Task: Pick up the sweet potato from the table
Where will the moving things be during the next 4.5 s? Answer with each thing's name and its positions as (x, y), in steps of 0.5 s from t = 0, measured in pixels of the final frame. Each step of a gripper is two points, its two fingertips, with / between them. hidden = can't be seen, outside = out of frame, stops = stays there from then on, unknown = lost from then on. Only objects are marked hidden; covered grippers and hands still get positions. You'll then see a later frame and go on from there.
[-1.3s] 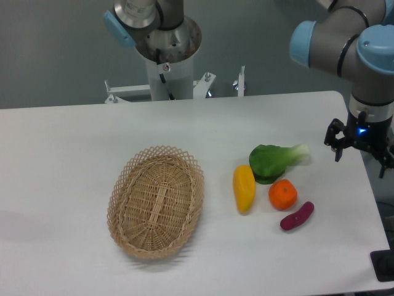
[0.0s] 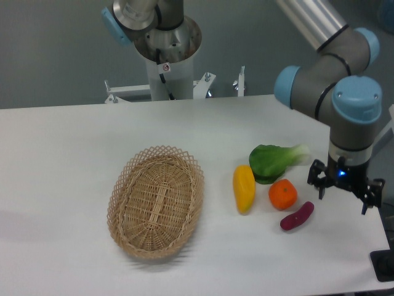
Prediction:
purple sweet potato: (297, 217) (297, 217) (297, 217) (297, 217) (297, 217) (297, 217) (296, 217) (295, 218) (303, 219) (312, 217)
gripper: (363, 210)/(323, 197) (353, 231)/(315, 217) (323, 236)/(289, 221) (310, 230)/(279, 214) (308, 228)/(278, 210) (307, 229)/(278, 212) (302, 228)/(283, 216) (300, 227)/(288, 219) (306, 228)/(296, 221) (319, 227)/(307, 221)

